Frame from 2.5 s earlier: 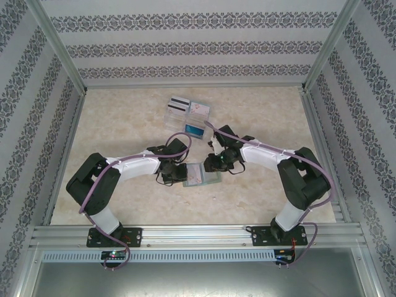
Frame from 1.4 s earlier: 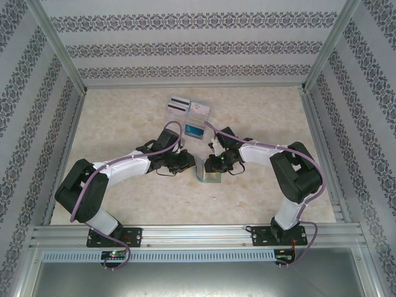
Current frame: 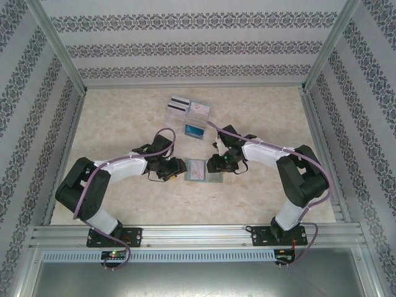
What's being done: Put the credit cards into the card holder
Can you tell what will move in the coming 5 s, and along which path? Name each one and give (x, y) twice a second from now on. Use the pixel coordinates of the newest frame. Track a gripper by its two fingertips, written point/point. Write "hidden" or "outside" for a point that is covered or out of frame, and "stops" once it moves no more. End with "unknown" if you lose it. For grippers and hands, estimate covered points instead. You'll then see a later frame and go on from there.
green card holder wallet: (204, 170) (205, 170) (206, 169) (208, 169) (210, 169) stops
robot's left gripper: (177, 175)/(185, 171) (188, 174)/(193, 169) (195, 165)/(196, 163) (196, 162)/(199, 160) (200, 163)/(201, 162) stops
robot's right gripper: (210, 171)/(219, 171) (211, 171)/(219, 172) (211, 171)/(219, 172) (211, 171)/(219, 172) (211, 171)/(219, 172) (211, 171)/(219, 172) (212, 166)/(221, 167) (207, 162)/(215, 163) (205, 163)/(213, 164) stops

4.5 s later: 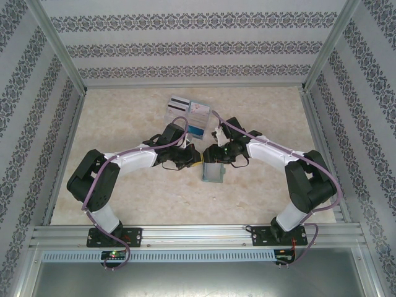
robot's left gripper: (201, 162)/(202, 162) (201, 162)/(201, 162) (201, 162)/(201, 162) (201, 162)/(201, 162) (190, 168)/(195, 167) (177, 171)/(187, 168) (168, 163)/(179, 159) (164, 156)/(173, 151) stops
robot's right gripper: (204, 160)/(213, 161) (204, 162)/(212, 163) (205, 164)/(214, 165) (213, 165)/(222, 166) (220, 160)/(229, 161) (215, 131)/(224, 131) (205, 99)/(216, 95) (196, 108)/(208, 101) (199, 112)/(210, 104) (201, 109)/(212, 101) (203, 107)/(213, 101)

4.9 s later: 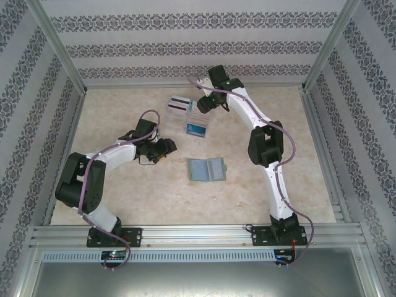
pink floral credit card: (200, 108) (201, 106) (202, 104) (202, 101) (203, 97) (204, 99) (202, 111) (196, 116) stops
robot's left gripper: (166, 156)/(175, 150) (167, 156)/(176, 150) (167, 156)/(176, 150) (167, 156)/(176, 150) (167, 155)/(176, 150) (174, 146)/(181, 139) (187, 122)/(189, 116) (193, 111)/(194, 110) (194, 111)/(194, 111) stops
robot's right gripper: (203, 107)/(213, 101) (205, 104)/(213, 99) (207, 102)/(211, 100) (209, 100)/(209, 99) (209, 97)/(209, 96) (209, 96)/(209, 96) (210, 112)/(210, 112) (201, 118)/(201, 118) stops

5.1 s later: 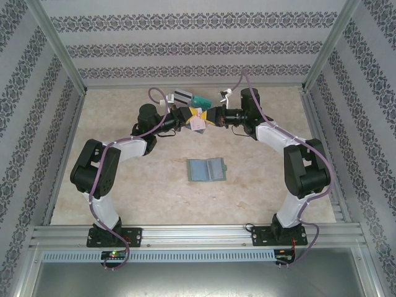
pink floral credit card: (197, 119) (207, 148) (212, 167) (212, 169) (209, 169) (206, 170) (203, 169) stops
robot's left gripper: (197, 112)/(197, 112) (188, 130)/(192, 126) (185, 167)/(192, 165) (187, 173)/(191, 172) (188, 173)/(191, 172) (190, 173)/(192, 173) (190, 173)/(192, 173) (191, 173)/(192, 173) (191, 173)/(192, 173) (191, 154)/(198, 153) (193, 160)/(196, 159)
robot's right gripper: (201, 117)/(201, 118) (210, 145)/(211, 145) (216, 164)/(216, 164) (215, 166)/(215, 166) (213, 166)/(213, 167) (210, 166)/(211, 167) (207, 167)/(207, 167) (204, 168)/(204, 168) (205, 167)/(212, 167) (216, 173)/(223, 174) (215, 182)/(222, 184)

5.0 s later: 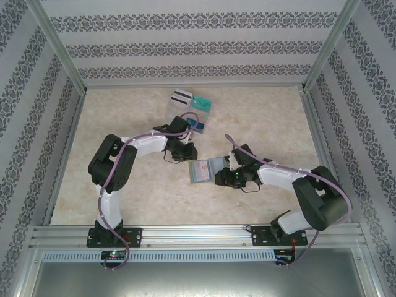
green card holder wallet: (209, 170) (202, 167) (203, 164) stops
pink floral credit card: (201, 170) (203, 170) (209, 166) (210, 162) stops
robot's left gripper: (193, 159)/(196, 159) (189, 176)/(191, 175) (206, 178)/(208, 178) (206, 165)/(212, 164) (160, 126)/(169, 122) (162, 112)/(169, 109) (165, 118)/(170, 116) (163, 125)/(170, 123) (160, 118)/(167, 114) (160, 118)/(166, 115) (160, 123)/(166, 120)
robot's right gripper: (215, 182)/(222, 184) (207, 166)/(213, 168) (202, 154)/(208, 155) (213, 130)/(221, 131) (210, 106)/(220, 105) (208, 105)/(218, 105) (209, 106)/(219, 106) (210, 104)/(220, 104) (211, 108)/(221, 108) (213, 106)/(224, 105) (214, 104)/(224, 104)

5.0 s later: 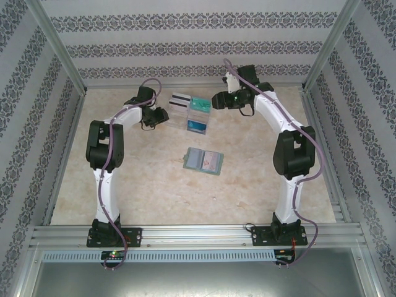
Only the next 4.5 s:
clear acrylic card stand: (189, 113) (185, 116) (183, 118) stops
teal credit card: (200, 105) (196, 106) (193, 107) (191, 108) (191, 107) (191, 105) (191, 103) (191, 101) (191, 100) (191, 98)
robot's left gripper: (160, 123)/(166, 120) (158, 130)/(164, 127) (155, 134)/(161, 132) stops
robot's right gripper: (214, 104)/(224, 104) (203, 103)/(213, 99) (193, 111)/(203, 104) (194, 109)/(204, 102) (196, 105)/(205, 99) (196, 104)/(203, 100) (197, 102)/(203, 99) (199, 101)/(202, 99) stops

